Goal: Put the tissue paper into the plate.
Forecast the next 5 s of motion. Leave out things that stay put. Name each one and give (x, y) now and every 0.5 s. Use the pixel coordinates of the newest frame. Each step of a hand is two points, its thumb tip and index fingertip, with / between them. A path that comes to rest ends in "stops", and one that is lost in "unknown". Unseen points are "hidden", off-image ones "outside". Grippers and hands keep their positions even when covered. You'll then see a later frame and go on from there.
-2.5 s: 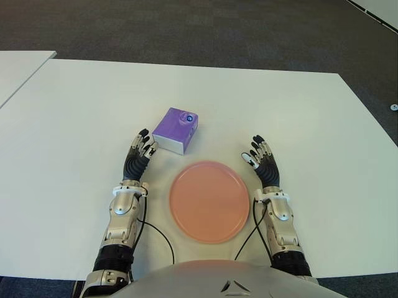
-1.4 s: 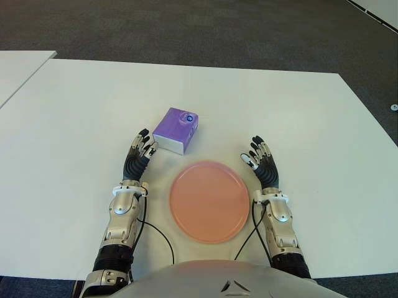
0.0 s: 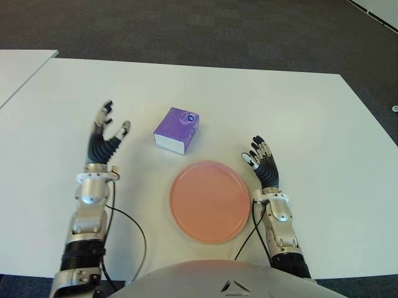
left robot hand: (128, 122)/(111, 101) (142, 98)/(126, 63) (161, 113)/(158, 79) (172, 128)/(176, 98) (174, 143)/(183, 116) (175, 154)/(188, 130) (170, 151)/(183, 129) (168, 140)/(182, 115) (170, 124)/(181, 96) (172, 122)/(182, 93) (171, 133)/(182, 106)

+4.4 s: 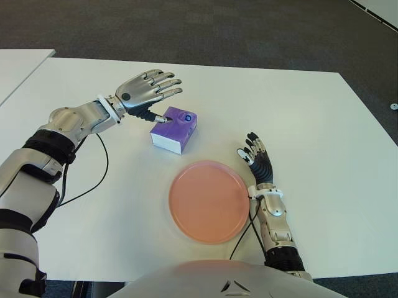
left robot hand: (172, 120)/(182, 90) (171, 131)/(182, 104) (169, 142)/(180, 117) (167, 146)/(179, 122) (167, 145)/(179, 121) (169, 142)/(181, 118) (174, 139)/(185, 115) (176, 138)/(188, 113) (176, 141)/(188, 116) (174, 144)/(185, 120) (174, 145)/(184, 121)

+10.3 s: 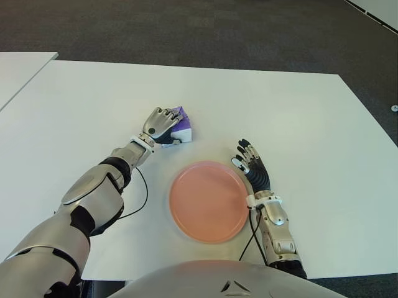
purple tissue pack: (173, 127) (166, 120) (156, 109) (162, 90) (167, 71) (181, 119) (191, 165) (191, 172) (192, 173) (195, 171) (198, 173)
left robot hand: (182, 142)/(182, 117) (175, 131)/(174, 107) (167, 117)/(161, 92) (173, 101)/(161, 69) (178, 85)/(161, 45) (186, 135)/(182, 96) (191, 183)/(200, 145) (194, 189)/(205, 153) (196, 191)/(207, 155) (197, 189)/(209, 154) (199, 192)/(210, 157)

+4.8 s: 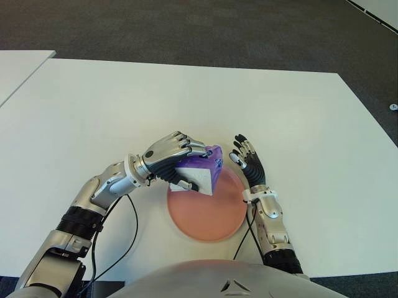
purple tissue pack: (197, 170) (199, 178) (199, 185) (192, 203) (189, 205) (189, 200) (192, 193) (193, 189) stops
left robot hand: (198, 189)/(210, 153) (200, 196)/(211, 161) (200, 202)/(212, 167) (187, 221)/(218, 183) (190, 222)/(220, 182) (193, 220)/(220, 177) (197, 212)/(220, 168) (198, 189)/(216, 143) (184, 176)/(206, 129) (172, 135)/(187, 107) (148, 115)/(162, 92)

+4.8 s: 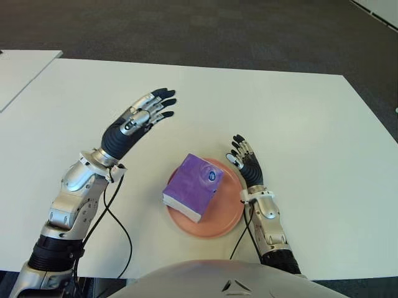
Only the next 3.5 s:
left robot hand: (148, 115)/(168, 91) (147, 115)/(154, 93) (158, 131)/(155, 112) (164, 137)/(156, 120) (165, 135)/(157, 118) (163, 133)/(154, 116) (158, 132)/(149, 116) (156, 133)/(147, 118)
right robot hand: (226, 155)/(234, 137) (225, 155)/(231, 136) (225, 155)/(231, 136) (225, 156)/(231, 137) (225, 156)/(231, 137) (228, 155)/(235, 136) (231, 155)/(240, 136) (239, 152)/(249, 135)

